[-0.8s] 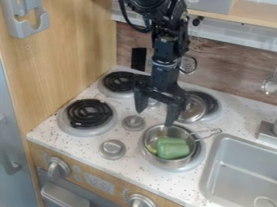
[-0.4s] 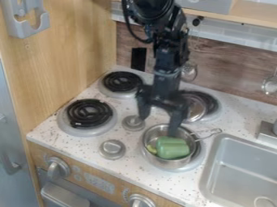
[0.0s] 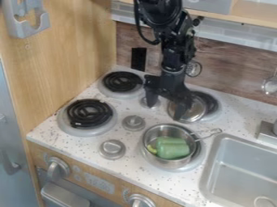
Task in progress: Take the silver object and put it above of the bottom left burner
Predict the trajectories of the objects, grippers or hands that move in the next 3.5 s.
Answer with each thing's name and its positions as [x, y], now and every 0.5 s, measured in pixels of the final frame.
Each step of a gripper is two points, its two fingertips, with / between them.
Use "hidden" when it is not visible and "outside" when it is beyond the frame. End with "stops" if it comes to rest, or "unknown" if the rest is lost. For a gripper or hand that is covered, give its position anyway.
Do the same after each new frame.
silver pot lid: [187, 108] [187, 108] [188, 107] [188, 107] [186, 109] [162, 96] [117, 100] [89, 109]
black robot gripper: [150, 107]/[177, 121] [160, 100]/[187, 112] [169, 101]/[196, 111] [177, 102]/[205, 110] [180, 106]/[194, 110] [158, 95]/[164, 97] [112, 99]/[120, 100] [85, 109]/[93, 111]

